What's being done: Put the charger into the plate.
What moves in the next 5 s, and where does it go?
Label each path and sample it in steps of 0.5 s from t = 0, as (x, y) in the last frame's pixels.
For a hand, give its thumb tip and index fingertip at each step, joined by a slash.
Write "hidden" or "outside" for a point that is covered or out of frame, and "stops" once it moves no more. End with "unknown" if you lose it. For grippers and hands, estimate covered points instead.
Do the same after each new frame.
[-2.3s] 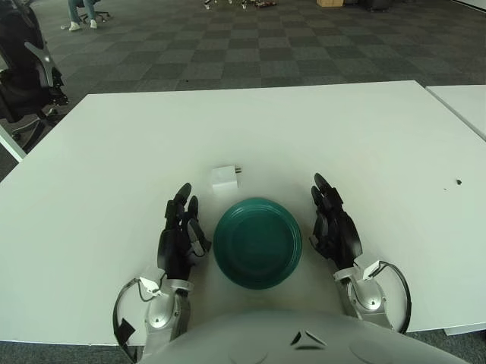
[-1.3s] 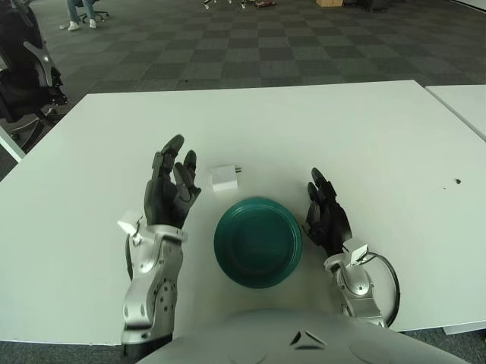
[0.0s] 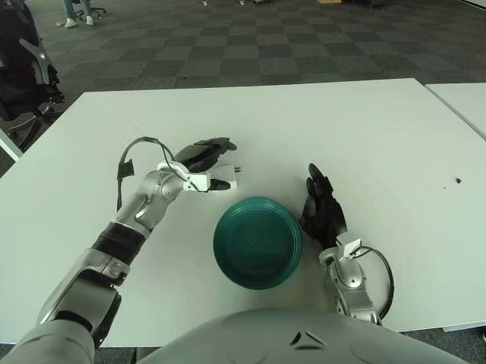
white charger: (224, 178) (226, 177) (226, 177) (226, 173) (226, 168) (224, 165) (218, 161) (217, 147) (238, 153) (267, 192) (268, 217)
left robot hand: (229, 186)/(236, 148) (228, 188)/(236, 153) (233, 193)/(241, 157) (236, 189)/(242, 157) (233, 183)/(241, 156) (229, 179)/(240, 156) (222, 176)/(235, 153) (219, 164)/(238, 139) (239, 173)/(262, 147) (266, 215)/(294, 190) (264, 235)/(294, 220)

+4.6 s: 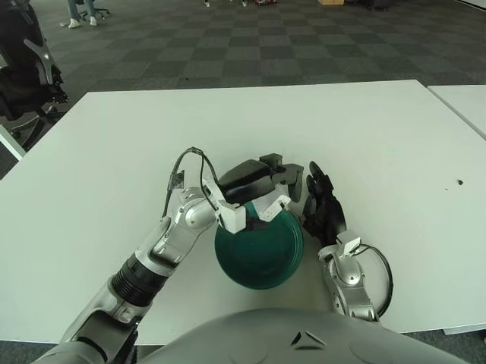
white charger: (270, 202) (268, 221) (265, 240) (264, 244) (259, 248) (264, 251) stops
left robot hand: (267, 224)/(296, 201) (264, 238)/(294, 224) (259, 249)/(291, 241) (257, 253)/(289, 246) (252, 261)/(289, 254) (257, 272)/(292, 239) (258, 276)/(297, 234) (246, 270)/(286, 222) (238, 242)/(254, 190) (219, 187)/(207, 136) (205, 192)/(193, 154)
right robot hand: (310, 196)/(311, 162) (307, 195)/(305, 160) (308, 196)/(301, 161) (308, 193)/(302, 158) (306, 190)/(298, 156) (305, 181)/(299, 149) (286, 144)/(292, 121) (287, 136)/(292, 117) (298, 158)/(305, 135) (308, 182)/(314, 152) (306, 186)/(311, 155)

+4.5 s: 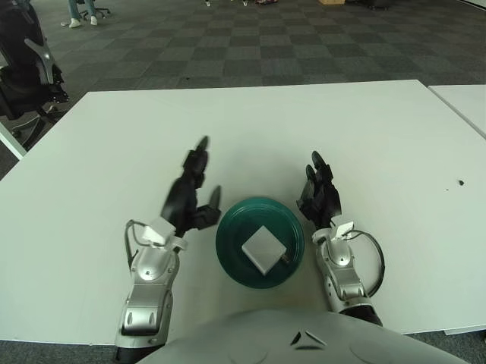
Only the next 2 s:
left robot hand: (219, 187)/(207, 136) (205, 192)/(193, 154) (192, 197)/(179, 171) (195, 207)/(182, 181) (210, 213)/(198, 181)
right robot hand: (308, 182)/(314, 152) (306, 186)/(311, 155) (305, 190)/(309, 157) stops

